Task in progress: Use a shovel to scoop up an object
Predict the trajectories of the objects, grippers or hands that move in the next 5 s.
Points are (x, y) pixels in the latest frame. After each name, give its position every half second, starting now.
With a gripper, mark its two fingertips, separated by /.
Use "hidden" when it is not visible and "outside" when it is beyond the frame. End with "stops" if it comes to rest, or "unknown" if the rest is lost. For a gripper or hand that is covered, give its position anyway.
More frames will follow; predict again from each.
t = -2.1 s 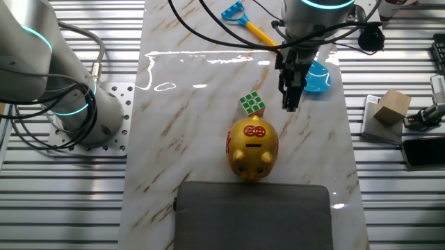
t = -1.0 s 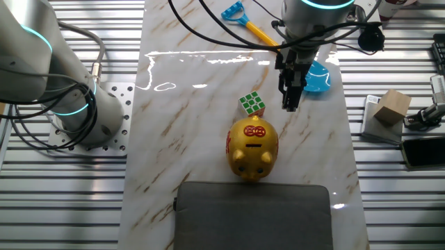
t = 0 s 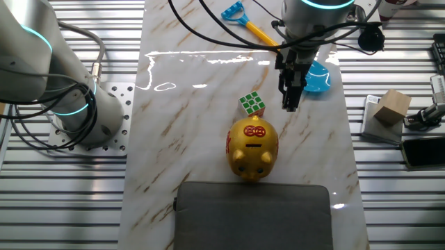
gripper: (283, 70)/(286, 106) (283, 71)/(287, 106) (288, 82)/(295, 99) (305, 87)/(306, 88) (313, 78)/(313, 78) (311, 72)/(311, 72) (311, 73)/(311, 73) (311, 73)/(311, 73) (310, 54)/(310, 54) (304, 39)/(304, 39) (298, 36)/(298, 36)

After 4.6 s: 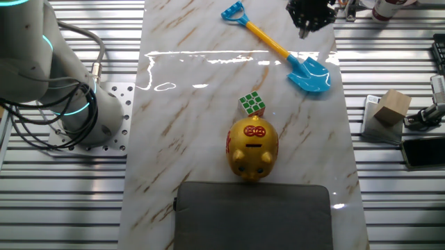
gripper: (303, 37)/(303, 37) (297, 37)/(297, 37) (298, 36)/(298, 36) (294, 34)/(294, 34) (276, 29)/(286, 29) (270, 26)/(283, 26) (270, 26)/(283, 27) (270, 26)/(284, 26) (269, 24)/(282, 23) (268, 26)/(281, 23) (268, 32)/(280, 29)

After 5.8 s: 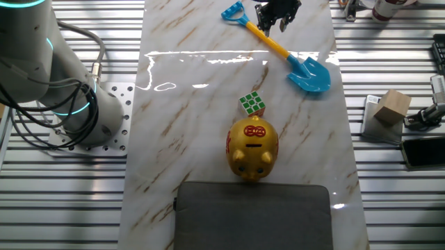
gripper: (268, 35)/(280, 31) (268, 35)/(280, 32) (268, 34)/(280, 32) (267, 39)/(278, 35) (267, 44)/(278, 39) (266, 43)/(276, 38) (261, 44)/(271, 38) (260, 43)/(269, 37) (258, 43)/(267, 37) (257, 43)/(265, 38) (259, 41)/(263, 39)

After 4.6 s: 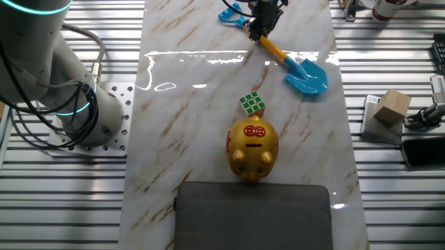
blue and yellow toy shovel: (277, 52) (276, 53) (272, 48) (266, 43) (262, 41) stops
gripper: (257, 43)/(264, 39) (259, 40)/(263, 38) (259, 30)/(263, 29) (257, 21)/(262, 21) (256, 17)/(261, 16) (257, 16)/(262, 16) (256, 16)/(261, 16) (256, 16)/(261, 16) (257, 16)/(262, 16) (256, 17)/(261, 16) (256, 12)/(261, 11)

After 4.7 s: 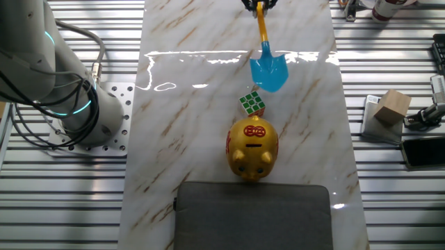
blue and yellow toy shovel: (265, 41) (259, 39) (255, 37) (258, 36) (258, 36) (259, 37) (259, 37) (259, 38) (258, 38) (253, 36) (252, 41)
gripper: (257, 16)/(262, 16) (255, 8)/(260, 8) (254, 3)/(259, 3) (254, 3)/(259, 3) (254, 3)/(259, 3) (254, 3)/(259, 3) (254, 4)/(259, 3) (254, 3)/(259, 3) (254, 1)/(259, 0) outside (249, 6)/(253, 5)

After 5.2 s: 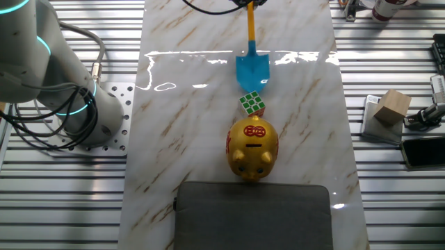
blue and yellow toy shovel: (252, 43) (252, 48) (251, 52) (250, 55) (250, 57) (249, 60) (249, 61) (249, 61) (250, 62) stops
gripper: (247, 9)/(252, 8) (246, 14)/(251, 13) (245, 18)/(250, 18) (243, 23)/(248, 23) (242, 26)/(247, 25) (241, 28)/(246, 28) (240, 30)/(245, 29) (240, 30)/(245, 30) (240, 31)/(245, 31) (240, 34)/(245, 33) (240, 36)/(245, 35)

